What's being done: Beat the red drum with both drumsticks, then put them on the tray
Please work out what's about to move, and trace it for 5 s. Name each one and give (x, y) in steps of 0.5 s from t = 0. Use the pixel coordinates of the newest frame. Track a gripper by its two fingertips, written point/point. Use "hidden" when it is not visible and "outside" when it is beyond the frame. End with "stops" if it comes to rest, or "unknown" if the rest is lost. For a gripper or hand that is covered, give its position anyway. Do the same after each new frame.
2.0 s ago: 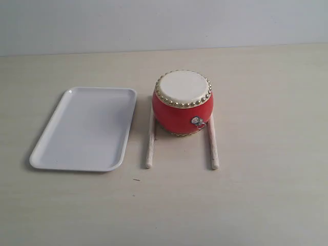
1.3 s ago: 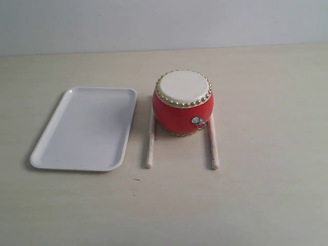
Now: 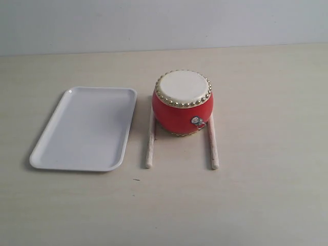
wooden drumstick: (151, 132) (151, 132) (151, 132) (151, 132) (151, 132) (151, 132) (151, 132) (151, 132) (151, 132) (149, 131) (152, 122)
robot's left gripper: outside outside outside (111, 97)/(111, 96) (145, 146)/(146, 146) (151, 155)/(162, 153) (144, 144)/(165, 143) (141, 155)/(161, 154) (141, 158)/(162, 158) (144, 159)/(153, 159) (146, 152)/(155, 152)

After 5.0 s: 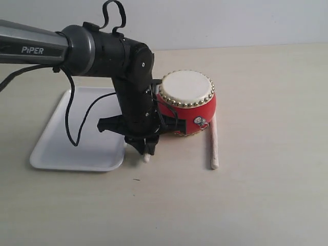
wooden drumstick: (152, 122) (129, 67) (31, 55) hidden hidden hidden (1, 162) stops
robot's left gripper: (146, 152)/(155, 152) (119, 96)/(129, 96) (26, 99)/(38, 98) outside outside outside outside/(5, 149) outside/(6, 146) stops
robot's right gripper: outside outside outside outside outside outside (315, 69)/(315, 69) (240, 136)/(246, 138) (220, 153)/(242, 159) (210, 145)/(230, 151) (206, 152)/(226, 157)

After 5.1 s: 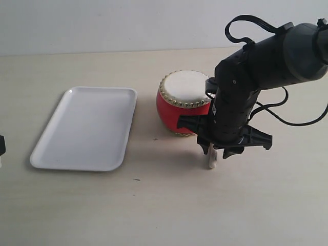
wooden drumstick: (1, 161) (1, 161) (1, 161) hidden hidden (140, 92) (146, 98) (136, 96) (140, 102) (143, 107) (146, 113)
wooden drumstick: (216, 132) (216, 132) (218, 132) (231, 127) (266, 104) (293, 87) (277, 95) (236, 100) (236, 82) (235, 65) (235, 56)
robot's left gripper: outside/(6, 147) outside/(6, 146) outside/(6, 146) outside/(5, 146) (39, 118)/(50, 121) (122, 129)/(131, 131) (129, 136)/(139, 137) (112, 126)/(122, 128) (110, 124)/(120, 126) (115, 142)/(124, 145) (102, 92)/(112, 94)
robot's right gripper: (206, 151)/(226, 156) (208, 152)/(227, 157) (210, 155)/(227, 159) (231, 155)/(240, 156) (279, 98)/(291, 96) (317, 123)/outside (305, 124)/(316, 123) (244, 125)/(254, 124) (255, 161)/(265, 159) (245, 97)/(255, 95) (246, 108)/(256, 106)

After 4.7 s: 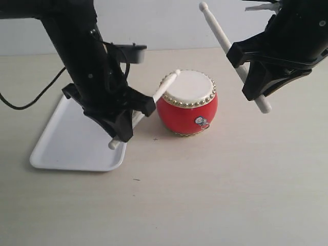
wooden drumstick: (145, 110) (147, 115) (149, 121) (115, 68) (113, 57) (138, 85) (135, 79) (157, 110) (134, 67) (125, 52) (160, 116)
wooden drumstick: (235, 58) (235, 54) (234, 51) (231, 107) (230, 111) (230, 71) (230, 85) (235, 47) (222, 86) (213, 88) (228, 24)
robot's left gripper: (120, 137)/(129, 139) (85, 74)/(95, 75) (121, 139)/(130, 142) (107, 113)/(116, 116) (99, 110)/(107, 113) (114, 127)/(122, 131) (89, 88)/(98, 91) (141, 172)/(149, 176) (125, 98)/(134, 103) (106, 75)/(116, 80) (141, 167)/(149, 170)
robot's right gripper: (246, 97)/(256, 96) (249, 170)/(258, 168) (237, 101)/(247, 99) (236, 117)/(246, 116) (232, 124)/(241, 123) (235, 122)/(244, 120) (225, 146)/(235, 145) (234, 91)/(244, 89) (222, 142)/(231, 141) (198, 128)/(207, 129) (218, 70)/(228, 70)

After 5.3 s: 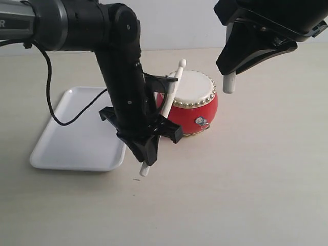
wooden drumstick: (163, 118) (165, 119) (100, 64) (13, 49) (49, 98) (63, 116) (65, 115) (67, 125) (69, 131) stops
wooden drumstick: (232, 20) (233, 20) (228, 19) (170, 53) (151, 71) (151, 73) (151, 72) (151, 72) (154, 71) (148, 58) (123, 55)
robot's left gripper: (145, 161)/(154, 164) (150, 163)/(158, 166) (92, 120)/(101, 122) (19, 101)/(28, 101) (44, 157)/(52, 157) (54, 149)/(62, 149) (53, 154)/(60, 154) (52, 156)/(60, 157) (47, 155)/(58, 157) (31, 95)/(31, 95) outside
robot's right gripper: (218, 70)/(228, 71) (219, 70)/(229, 71) (212, 69)/(222, 70) (154, 104)/(165, 106) (139, 124)/(150, 125) (141, 127)/(151, 127) (140, 125)/(150, 125) (140, 125)/(150, 125) (144, 125)/(154, 125) (143, 112)/(153, 113) (92, 119)/(104, 119)

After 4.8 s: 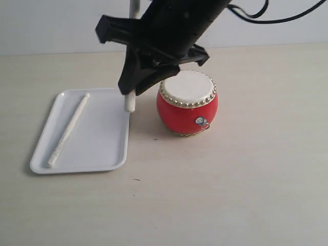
wooden drumstick: (133, 39) (104, 87) (88, 112) (87, 116) (85, 123) (86, 127) (88, 127) stops
robot's right gripper: (117, 94)/(128, 95) (76, 132)/(87, 133) (74, 154)/(83, 156) (76, 148)/(84, 150) (77, 150)/(85, 153) (75, 143)/(87, 146) (46, 94)/(46, 94) (189, 106)/(190, 106) outside outside outside

